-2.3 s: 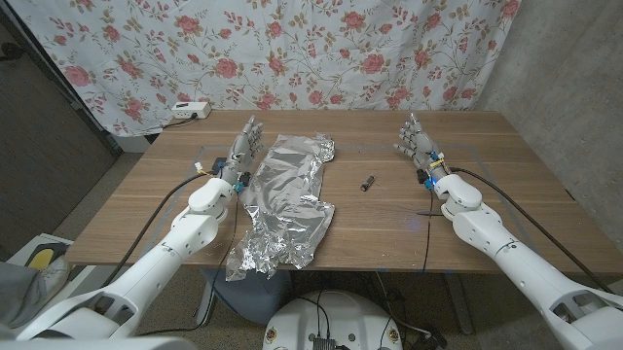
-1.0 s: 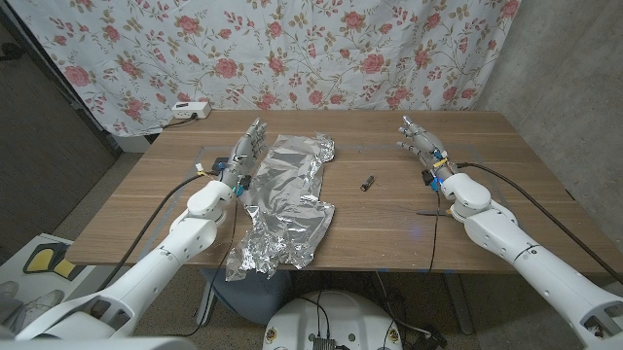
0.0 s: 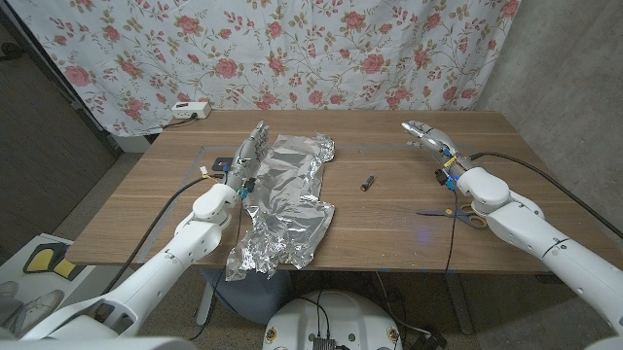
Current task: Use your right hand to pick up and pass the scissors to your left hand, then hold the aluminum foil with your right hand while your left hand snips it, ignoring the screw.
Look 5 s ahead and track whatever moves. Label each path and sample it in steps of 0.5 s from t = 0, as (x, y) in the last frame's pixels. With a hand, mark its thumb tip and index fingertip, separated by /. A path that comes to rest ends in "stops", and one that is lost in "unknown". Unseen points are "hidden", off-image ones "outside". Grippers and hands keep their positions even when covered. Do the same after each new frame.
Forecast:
right robot hand: (402, 124)/(410, 122) (403, 129)/(413, 122) (405, 135)/(415, 123) (406, 141)/(418, 125) (408, 146)/(421, 126) (411, 151)/(424, 129) (414, 158)/(426, 134) (420, 164)/(431, 138) (424, 170)/(434, 143) (427, 178)/(436, 150) (431, 184)/(438, 156)

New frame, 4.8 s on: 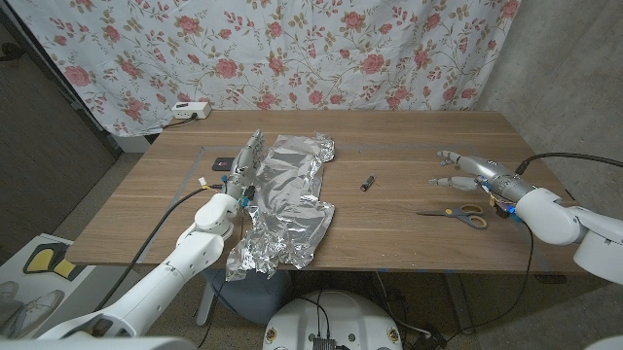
right robot hand: (429, 182)/(437, 154) (433, 187)/(439, 158) (437, 193)/(442, 163) (440, 199)/(444, 168) (443, 204)/(445, 171) (444, 209)/(444, 175) (445, 214)/(442, 179) (448, 217)/(443, 183) (449, 218)/(442, 185) stops

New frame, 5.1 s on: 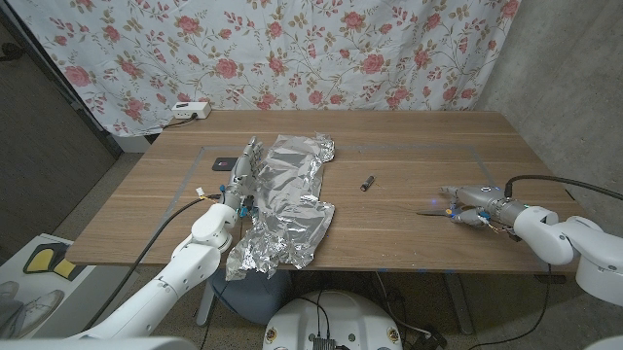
grey and yellow scissors: (460, 215) (460, 215) (458, 213) (457, 212) (455, 210) (451, 201) (448, 193) (444, 184) (437, 174) (425, 166) (416, 158)
right robot hand: (452, 218)/(440, 189) (451, 217)/(438, 189) (449, 214)/(435, 188) (449, 214)/(435, 187) (448, 212)/(435, 184) (446, 203)/(435, 174) (444, 194)/(434, 163) (442, 184)/(433, 152) (435, 172)/(430, 140) (423, 164)/(421, 133) (415, 156)/(415, 124)

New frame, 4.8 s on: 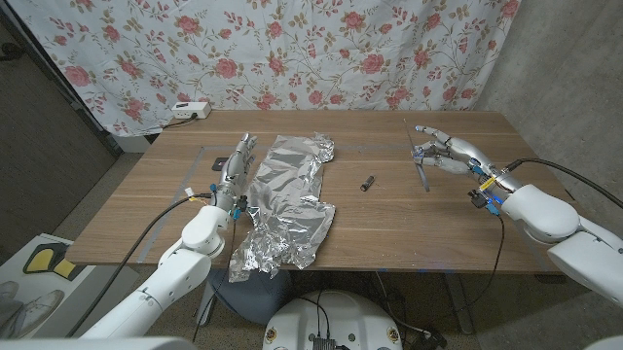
grey and yellow scissors: (419, 160) (413, 153) (407, 148) (401, 145) (396, 144) (393, 144) (391, 144) (388, 143) (385, 141) (380, 141) (376, 141)
left robot hand: (247, 134)/(255, 137) (256, 134)/(263, 137) (260, 135)/(268, 137) (261, 134)/(271, 136) (265, 130)/(277, 132) (270, 127)/(283, 130) (277, 129)/(289, 131) (290, 132)/(298, 133) (306, 138)/(309, 134) (315, 141)/(313, 136) (327, 144)/(322, 138)
right robot hand: (418, 159)/(416, 127) (412, 151)/(413, 118) (406, 145)/(408, 112) (400, 142)/(403, 110) (395, 140)/(398, 108) (392, 140)/(395, 109) (390, 141)/(393, 110) (387, 140)/(391, 109) (383, 137)/(388, 107) (379, 137)/(383, 107) (376, 137)/(379, 108)

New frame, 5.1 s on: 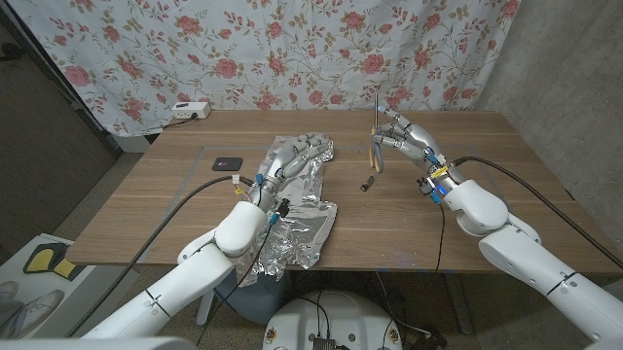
grey and yellow scissors: (376, 141) (373, 142) (371, 143) (369, 144) (369, 145) (371, 147) (374, 148) (378, 149) (381, 150) (383, 151) (387, 151)
crumpled aluminum foil sheet: (289, 206) (291, 206) (292, 205) (293, 205) (294, 205) (294, 205) (296, 205) (298, 204) stops
left robot hand: (329, 145)/(324, 138) (336, 149)/(332, 141) (344, 153)/(340, 145) (349, 156)/(346, 147) (352, 156)/(349, 146) (356, 157)/(353, 148) (362, 160)/(359, 149) (369, 162)/(367, 151) (375, 163)/(373, 152) stops
right robot hand: (375, 137)/(379, 108) (372, 138)/(376, 109) (370, 139)/(374, 110) (368, 140)/(372, 112) (368, 142)/(372, 114) (371, 143)/(374, 115) (374, 143)/(378, 116) (378, 145)/(383, 118) (381, 146)/(386, 119) (383, 147)/(388, 119) (387, 147)/(392, 119)

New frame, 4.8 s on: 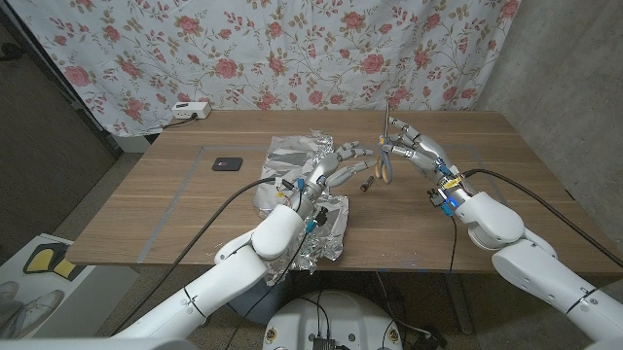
left robot hand: (376, 162)/(373, 152) (382, 161)/(378, 154) (385, 164)/(381, 157) (386, 168)/(384, 161) (386, 171)/(381, 163) (385, 173)/(380, 163) (384, 175)/(378, 164) stops

